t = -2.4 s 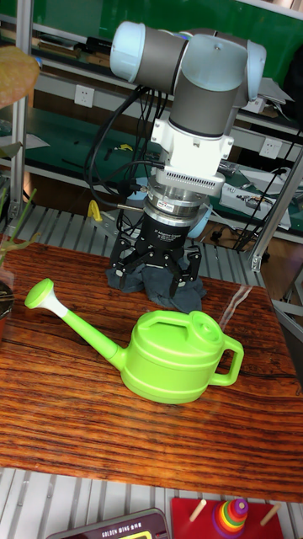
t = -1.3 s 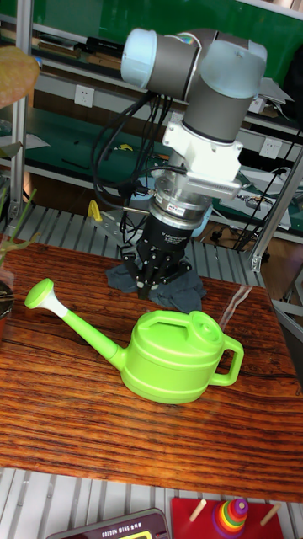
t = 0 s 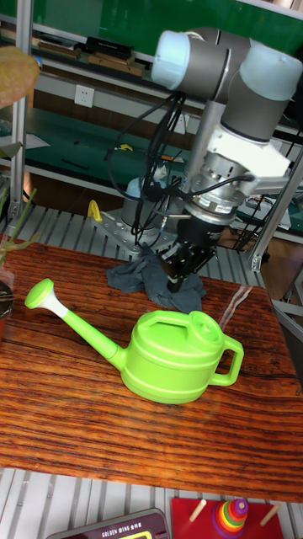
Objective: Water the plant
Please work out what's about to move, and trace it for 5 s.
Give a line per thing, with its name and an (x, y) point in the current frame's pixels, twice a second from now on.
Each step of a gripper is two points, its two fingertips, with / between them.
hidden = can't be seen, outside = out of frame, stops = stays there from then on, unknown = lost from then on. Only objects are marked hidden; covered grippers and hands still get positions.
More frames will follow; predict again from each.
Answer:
black robot gripper: (171, 291)/(175, 291) (175, 290)/(178, 290) (178, 289)/(181, 289) (180, 289)/(183, 288) (180, 289)/(183, 289) (179, 290)/(182, 289) (174, 290)/(176, 289) (177, 290)/(180, 289) (187, 291)/(189, 289) (204, 292)/(205, 290) (218, 304)/(219, 301)

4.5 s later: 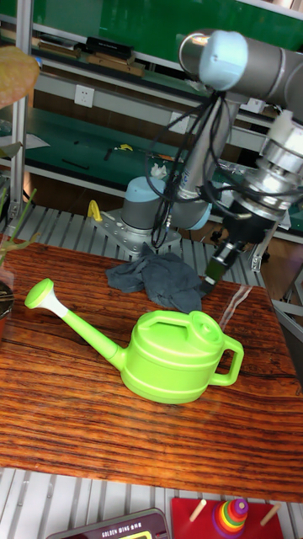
black robot gripper: (204, 292)/(205, 290) (218, 304)/(219, 301) (229, 313)/(229, 309) (234, 318)/(234, 312) (237, 322)/(237, 316) (242, 328)/(241, 321) (244, 333)/(242, 327) (242, 340)/(240, 332) (240, 351)/(238, 337) (239, 355)/(235, 340) (238, 360)/(234, 342)

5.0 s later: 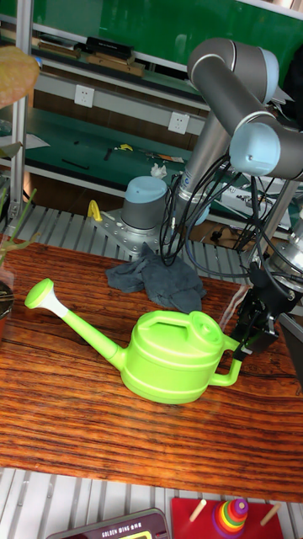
green watering can: (160, 351) (160, 351) (161, 350) (161, 348) (159, 346) (157, 344) (155, 342) (153, 339) (151, 337) (149, 336) (146, 335)
black robot gripper: (238, 360)/(234, 342) (237, 361)/(235, 348) (237, 361)/(235, 350) (237, 360)/(235, 351) (235, 354)/(233, 346) (232, 348)/(231, 340) (230, 343)/(229, 335) (228, 341)/(227, 333) (226, 340)/(225, 331) (224, 337)/(223, 328) (221, 333)/(220, 325)

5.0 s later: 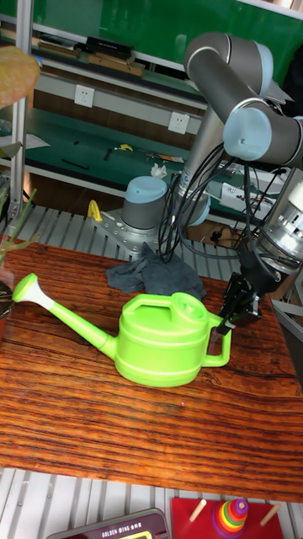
green watering can: (146, 335) (145, 331) (144, 327) (144, 321) (145, 314) (146, 306) (148, 300) (149, 297) stops
black robot gripper: (221, 333)/(220, 325) (219, 326)/(218, 318) (218, 319)/(217, 311) (217, 311)/(217, 303) (219, 301)/(218, 293) (220, 290)/(219, 283) (221, 282)/(220, 275) (221, 278)/(221, 271) (222, 276)/(221, 268) stops

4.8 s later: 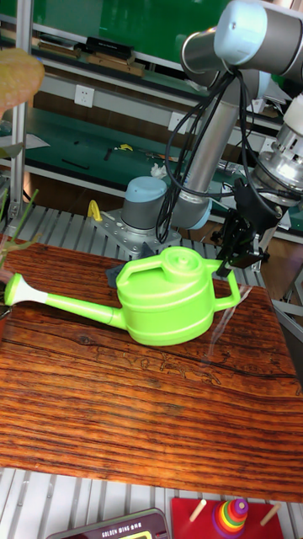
green watering can: (148, 298) (153, 297) (157, 296) (168, 305) (180, 317) (192, 329) (199, 333) (208, 339) (214, 344) (216, 347) (218, 350)
black robot gripper: (222, 276)/(221, 268) (224, 273)/(223, 265) (226, 270)/(226, 262) (234, 283)/(234, 275) (244, 299)/(243, 291) (254, 315)/(252, 308) (264, 327)/(262, 319) (276, 342)/(274, 334) (283, 352)/(280, 343) (286, 358)/(283, 349) (289, 364)/(286, 355)

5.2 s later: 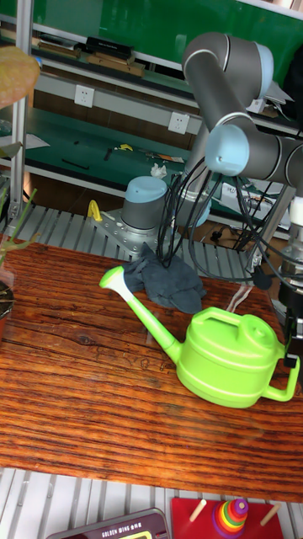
green watering can: (219, 351) (218, 350) (217, 349) (214, 348) (212, 347) (210, 345) (207, 343) (200, 339) (194, 336) (190, 333) (187, 331)
black robot gripper: (290, 366)/(287, 357) (288, 371)/(285, 362) (285, 375)/(283, 365) (278, 372)/(276, 363) (275, 368)/(274, 359) (272, 364)/(271, 355) (268, 360)/(267, 351) (261, 355)/(260, 346) (255, 350)/(254, 341) (251, 347)/(250, 339) (249, 345)/(248, 336)

